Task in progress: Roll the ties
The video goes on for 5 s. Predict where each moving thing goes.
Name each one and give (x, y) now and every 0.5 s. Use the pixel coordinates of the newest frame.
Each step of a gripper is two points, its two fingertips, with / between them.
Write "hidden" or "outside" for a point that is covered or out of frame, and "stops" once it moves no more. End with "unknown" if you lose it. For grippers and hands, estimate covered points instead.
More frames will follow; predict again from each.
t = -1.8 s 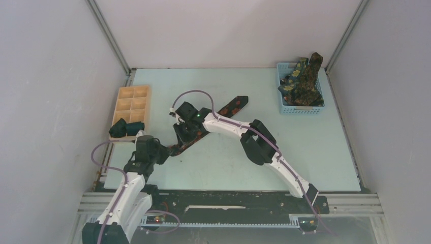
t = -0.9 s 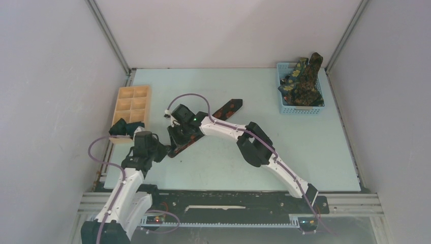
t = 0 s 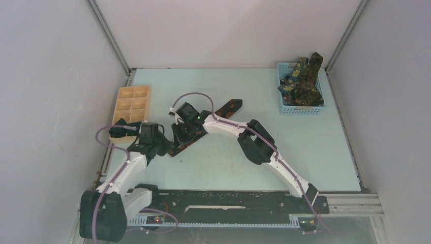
robot's left gripper: (174, 145)/(174, 145) (176, 144)/(176, 144) (177, 144)/(182, 139) (178, 145)/(181, 141) (178, 144)/(180, 142) (178, 144)/(180, 142) (171, 147)/(179, 139) (169, 154)/(175, 146) (171, 153)/(176, 145) (174, 148)/(178, 142) (175, 146)/(176, 145)
robot's right gripper: (175, 149)/(176, 148) (181, 144)/(183, 143) (188, 141)/(190, 140) (186, 140)/(189, 139) (181, 139)/(186, 137) (181, 140)/(185, 139) (182, 141)/(184, 140) stops

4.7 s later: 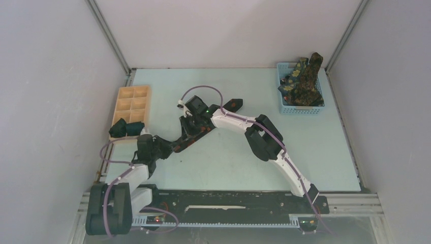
dark tie with orange flowers: (207, 126) (204, 128) (201, 130) stops
robot's left gripper: (177, 145)/(177, 144) (172, 150)/(172, 149) (170, 152)/(171, 151) (170, 152)/(170, 151) (169, 150)/(169, 149) (167, 152)/(168, 151) (170, 151)/(171, 150) (173, 150)/(174, 149) (176, 148)/(177, 147) (177, 147)/(178, 146) (178, 145)/(186, 140)
robot's right gripper: (183, 141)/(184, 140) (178, 146)/(180, 146) (178, 144)/(179, 143) (176, 147)/(176, 147) (174, 148)/(174, 148) (170, 153)/(170, 153) (172, 153)/(172, 153) (175, 152)/(175, 152) (181, 148)/(183, 148) (189, 142)/(190, 141) (189, 142)/(191, 141)

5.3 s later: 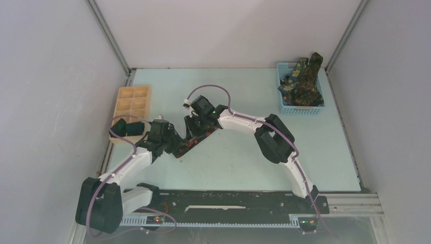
robot's left gripper: (179, 146)/(185, 142) (182, 144)/(182, 144) (181, 144)/(182, 144) (170, 144)/(179, 137) (169, 158)/(177, 150) (172, 156)/(179, 148) (174, 154)/(179, 148) (178, 149)/(178, 149) (169, 150)/(169, 150) stops
robot's right gripper: (187, 140)/(190, 139) (185, 141)/(188, 140) (184, 143)/(187, 142) (185, 144)/(187, 143) (185, 144)/(187, 144) (186, 144)/(187, 144) (186, 144)/(187, 144) (186, 144)/(187, 144) (179, 148)/(181, 147) (179, 147)/(180, 146) (173, 150)/(174, 150)

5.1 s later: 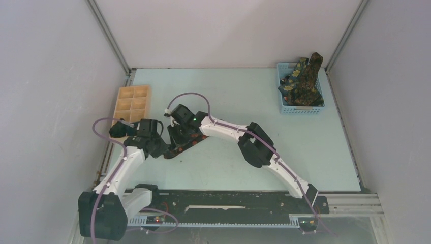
robot's left gripper: (166, 150)/(166, 150) (167, 148)/(167, 148) (172, 145)/(172, 145) (175, 144)/(175, 144) (174, 143)/(181, 139) (177, 142)/(182, 138) (179, 142)/(182, 139) (180, 141)/(180, 141) (177, 141)/(181, 139) (162, 149)/(173, 141) (167, 151)/(175, 142)
robot's right gripper: (172, 150)/(173, 150) (171, 150)/(172, 149) (175, 150)/(176, 150) (185, 144)/(186, 144) (190, 141)/(191, 141) (190, 140)/(191, 140) (189, 137)/(190, 137) (183, 135)/(184, 134) (183, 139)/(185, 139) stops

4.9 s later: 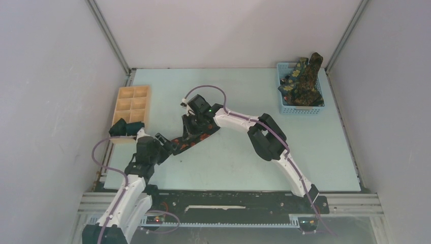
dark tie with orange flowers: (196, 137) (196, 137) (196, 137) (196, 137) (198, 137) (202, 140) (205, 141) (204, 141) (203, 140) stops
robot's left gripper: (167, 153)/(175, 144) (169, 151)/(178, 142) (174, 149)/(179, 143) (175, 146)/(178, 143) (176, 144)/(178, 141) (181, 146)/(183, 144) (183, 144)/(185, 143) (184, 142)/(186, 140) (181, 143)/(184, 142) (179, 141)/(182, 139) (178, 138)/(181, 137)
robot's right gripper: (183, 140)/(184, 140) (183, 140)/(184, 140) (183, 139)/(185, 139) (189, 127)/(190, 127) (195, 131)/(196, 131) (204, 133)/(205, 133) (208, 136)/(209, 136) (195, 138)/(196, 137) (191, 139)/(192, 139) (192, 141)/(193, 141) (194, 140)/(195, 140)

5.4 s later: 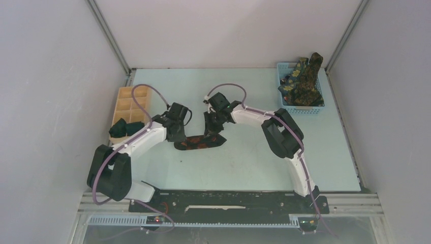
robot's left gripper: (177, 139)/(180, 139) (176, 138)/(180, 138) (180, 138)/(184, 139) (187, 139)/(194, 141) (184, 138)/(199, 140) (168, 141)/(183, 138) (168, 145)/(181, 139) (172, 142)/(185, 136) (179, 142)/(191, 136) (188, 140)/(192, 137) (188, 139)/(193, 137)
robot's right gripper: (205, 136)/(206, 136) (218, 125)/(218, 125) (224, 123)/(224, 123) (224, 121)/(225, 121) (218, 124)/(219, 124) (194, 129)/(196, 129) (187, 138)/(188, 138) (193, 139)/(194, 139) (194, 140)/(195, 140) (196, 138)/(197, 138) (204, 133)/(205, 133)

